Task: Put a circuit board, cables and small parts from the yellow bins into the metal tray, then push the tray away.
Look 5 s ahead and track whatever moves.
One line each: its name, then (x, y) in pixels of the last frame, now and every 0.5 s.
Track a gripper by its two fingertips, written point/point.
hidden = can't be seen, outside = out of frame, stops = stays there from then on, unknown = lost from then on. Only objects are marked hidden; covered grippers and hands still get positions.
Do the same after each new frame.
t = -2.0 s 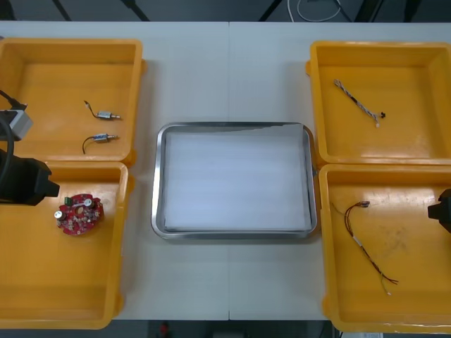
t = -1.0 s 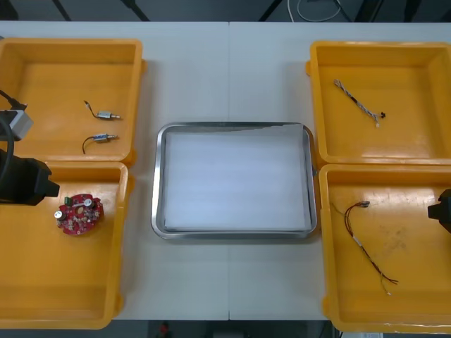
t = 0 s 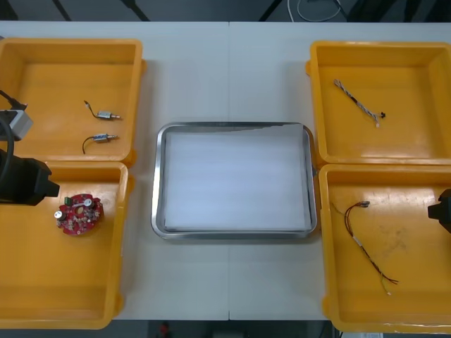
multicoloured wire harness: (362, 244) (362, 244) (362, 244) (362, 244) (362, 244) (362, 244) (362, 244) (362, 244) (364, 245) (371, 246) (398, 235)
robot's left gripper: (57, 192)/(30, 191) (57, 192)/(30, 191) (57, 192)/(30, 191) (57, 193)/(30, 192) (53, 197)/(26, 197) (46, 211)/(19, 214) (47, 202)/(21, 205) (59, 205)/(35, 208) (64, 207)/(41, 211) (71, 212)/(48, 215) (63, 218)/(56, 219)
robot's right gripper: (429, 213)/outside (429, 213)/outside (429, 213)/outside (429, 213)/outside (426, 207)/outside (384, 237)/(409, 232) (354, 240)/(377, 234) (352, 249)/(372, 242) (354, 250)/(367, 245) (364, 250)/(364, 250) (400, 249)/(400, 249)

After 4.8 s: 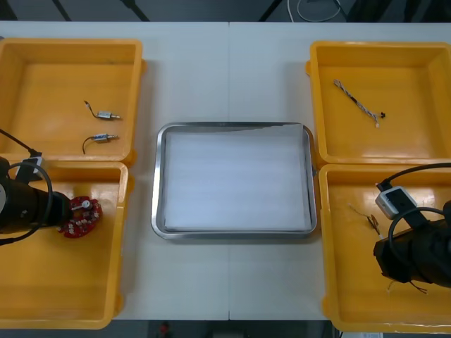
red round circuit board: (78, 217) (75, 218) (58, 218) (61, 187) (104, 179) (156, 178) (181, 184) (189, 193) stops
multicoloured wire harness: (388, 248) (412, 217) (421, 209) (422, 209) (421, 209) (420, 210) (418, 211) (415, 212) (411, 213) (385, 206) (348, 202)
robot's left gripper: (70, 215)/(49, 218) (63, 217)/(56, 218) (47, 219)/(39, 220) (45, 190)/(36, 190) (96, 163)/(88, 163) (143, 172)/(135, 171) (175, 184)/(168, 183) (181, 191)/(171, 190) (188, 190)/(166, 189) (188, 182)/(164, 181) (137, 142)/(112, 147)
robot's right gripper: (386, 250)/(386, 250) (413, 221)/(413, 221) (423, 213)/(423, 213) (420, 213)/(421, 212) (421, 213)/(421, 213) (419, 214)/(420, 214) (417, 216)/(417, 216) (415, 217)/(415, 217) (413, 219)/(413, 219) (392, 208)/(392, 207) (335, 202)/(335, 202)

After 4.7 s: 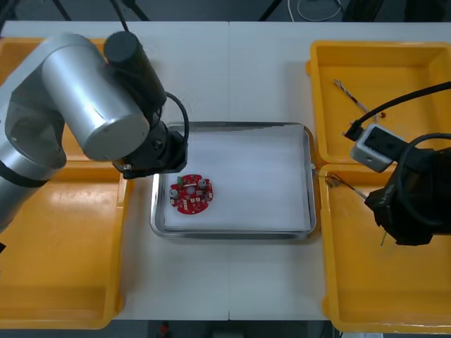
multicoloured wire harness: (369, 201) (334, 202) (299, 202) (270, 203) (264, 205) (259, 206) stops
small solenoid with lead: hidden hidden hidden (101, 139) (101, 139) (101, 139) (100, 139) (98, 137) (92, 128) (86, 120) (109, 125)
robot's left gripper: (177, 166)/(152, 168) (116, 127)/(90, 135) (84, 113)/(63, 129) (85, 110)/(68, 127) (91, 118)/(77, 135) (106, 128)/(91, 144) (108, 127)/(94, 143) (108, 131)/(95, 146) (104, 137)/(99, 142) (93, 119)/(88, 125) (110, 111)/(103, 117)
robot's right gripper: (367, 204)/(367, 204) (310, 198)/(310, 198) (281, 197)/(281, 196) (265, 196)/(265, 196) (264, 207)/(265, 206) (272, 210)/(276, 187) (277, 178)/(286, 154) (300, 132)/(315, 110) (354, 110)/(376, 92) (390, 113)/(415, 100) (392, 113)/(415, 104)

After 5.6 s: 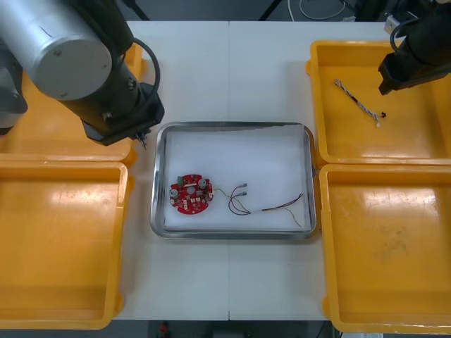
small solenoid with lead: (137, 132) (178, 142) (189, 151) (187, 155) (186, 153) stops
twisted black and white cable: (359, 104) (359, 104) (359, 104) (359, 104) (359, 104) (359, 104) (360, 103) (369, 100) (377, 99) (343, 96) (291, 126)
robot's left gripper: (146, 131)/(138, 135) (184, 139)/(176, 141) (194, 149)/(187, 149) (199, 152)/(186, 153) (201, 151)/(180, 153) (179, 128)/(156, 133) (139, 92)/(116, 103) (105, 84)/(86, 98) (105, 87)/(89, 103) (111, 92)/(96, 107) (110, 109)/(95, 123)
robot's right gripper: (382, 93)/(404, 87) (365, 86)/(386, 82) (348, 101)/(367, 97) (345, 97)/(363, 93) (347, 102)/(366, 97) (352, 108)/(364, 105) (358, 107)/(358, 107) (367, 98)/(367, 98) (382, 106)/(382, 106) (344, 97)/(344, 97) (296, 134)/(297, 134)

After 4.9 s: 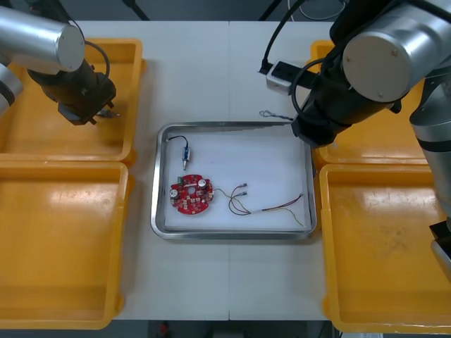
small solenoid with lead: (103, 114) (103, 114) (101, 115) (97, 113) (103, 105) (119, 100) (156, 121) (193, 145) (202, 155) (206, 156) (211, 156)
twisted black and white cable: (298, 123) (263, 139) (259, 154) (257, 158) stops
robot's left gripper: (111, 107)/(96, 121) (110, 108)/(96, 122) (108, 116)/(103, 120) (106, 116)/(101, 120) (104, 101)/(99, 105) (123, 96)/(116, 100) (160, 118)/(153, 120) (204, 147)/(197, 148) (205, 155)/(199, 156) (213, 155)/(192, 159) (203, 136)/(179, 140)
robot's right gripper: (304, 127)/(304, 127) (270, 142)/(271, 142) (264, 154)/(264, 153) (262, 165)/(263, 151) (264, 172)/(266, 149) (284, 156)/(291, 132) (314, 131)/(334, 114) (380, 141)/(407, 134) (421, 173)/(450, 172) (425, 193)/outside (422, 198)/(450, 198)

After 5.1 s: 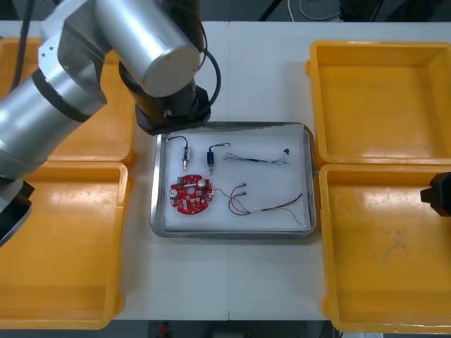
red round circuit board: (192, 194) (192, 194) (192, 194) (192, 194) (192, 194) (192, 194) (192, 194) (190, 186) (188, 179) (187, 159) (187, 132)
multicoloured wire harness: (259, 206) (259, 206) (259, 206) (259, 206) (259, 206) (259, 206) (259, 206) (257, 198) (255, 189) (253, 168) (250, 139)
small solenoid with lead: (185, 151) (185, 151) (185, 151) (185, 151) (185, 151) (185, 151) (185, 151) (183, 145) (181, 138) (179, 121) (178, 97)
small solenoid with lead: (212, 156) (212, 156) (212, 156) (212, 156) (212, 156) (212, 156) (212, 156) (210, 149) (208, 142) (206, 125) (205, 100)
twisted black and white cable: (256, 159) (256, 159) (256, 159) (256, 159) (256, 159) (256, 159) (256, 159) (254, 152) (252, 144) (250, 126) (247, 100)
paper-lined metal tray: (234, 180) (234, 180) (234, 180) (234, 180) (234, 180) (234, 180) (234, 180) (232, 172) (230, 163) (229, 144) (228, 117)
robot's left gripper: (195, 128)/(171, 133) (131, 117)/(104, 119) (64, 145)/(37, 148) (17, 182)/outside (11, 191)/outside stops
robot's right gripper: (422, 197)/(450, 197) (410, 196)/(437, 194) (358, 209)/(378, 196) (301, 226)/(315, 204) (254, 234)/(261, 209) (239, 246)/(241, 221) (241, 249)/(243, 225) (239, 239)/(239, 232) (237, 227)/(237, 220) (237, 196)/(237, 190) (236, 160)/(235, 154)

